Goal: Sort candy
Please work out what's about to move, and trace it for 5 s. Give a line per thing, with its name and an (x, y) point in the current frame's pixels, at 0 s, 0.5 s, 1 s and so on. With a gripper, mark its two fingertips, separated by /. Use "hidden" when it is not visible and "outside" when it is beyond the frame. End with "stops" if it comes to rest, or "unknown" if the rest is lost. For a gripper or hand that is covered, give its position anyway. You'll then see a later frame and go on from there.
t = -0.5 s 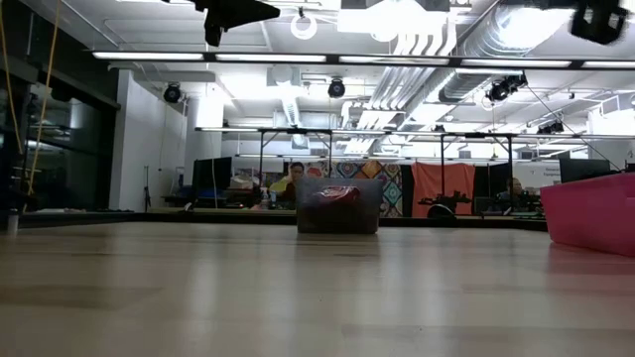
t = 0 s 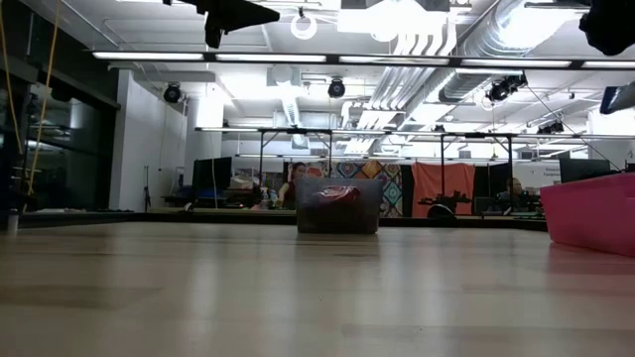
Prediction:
robot's left gripper: (281, 17)/outside (281, 15)/outside (277, 6)/outside outside outside outside outside (155, 20)/(155, 20) (164, 35)/(164, 35) stops
robot's right gripper: outside outside (507, 7)/(519, 35) outside outside outside outside outside outside outside (521, 57)/(521, 57)

